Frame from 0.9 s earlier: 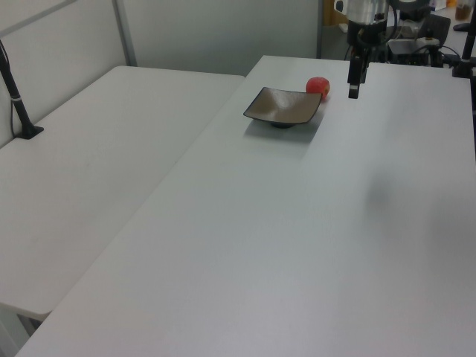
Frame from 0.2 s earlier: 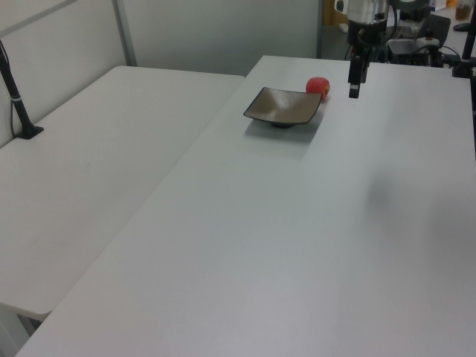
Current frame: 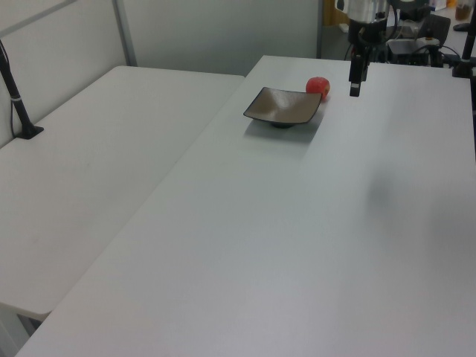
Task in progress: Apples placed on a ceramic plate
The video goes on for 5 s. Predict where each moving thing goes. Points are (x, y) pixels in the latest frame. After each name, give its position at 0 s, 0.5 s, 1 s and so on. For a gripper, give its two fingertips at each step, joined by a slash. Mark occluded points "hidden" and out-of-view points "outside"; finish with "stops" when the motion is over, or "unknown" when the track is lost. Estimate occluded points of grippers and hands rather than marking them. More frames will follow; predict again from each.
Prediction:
red apple: (318, 89) (318, 89) (318, 89) (318, 89) (318, 89) (318, 89) (316, 75) (308, 58) (297, 78) (290, 98) (285, 102)
robot gripper: (354, 95)/(362, 80) (359, 69)/(367, 56) (350, 64)/(357, 52) (330, 70)/(339, 58) (318, 78)/(327, 66) (314, 88)/(323, 76) (313, 77)/(320, 67) (305, 61)/(310, 53) (294, 80)/(301, 72) (293, 93)/(302, 80) (312, 93)/(321, 80)

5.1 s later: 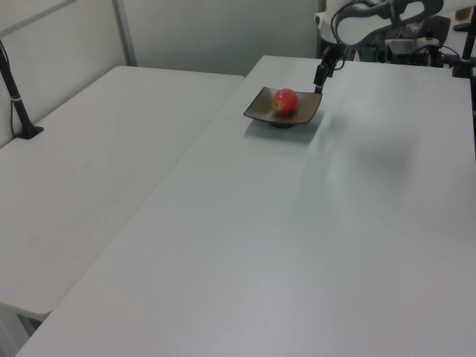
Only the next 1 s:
robot gripper: (318, 92)/(326, 79) (346, 78)/(354, 64) (353, 70)/(361, 57)

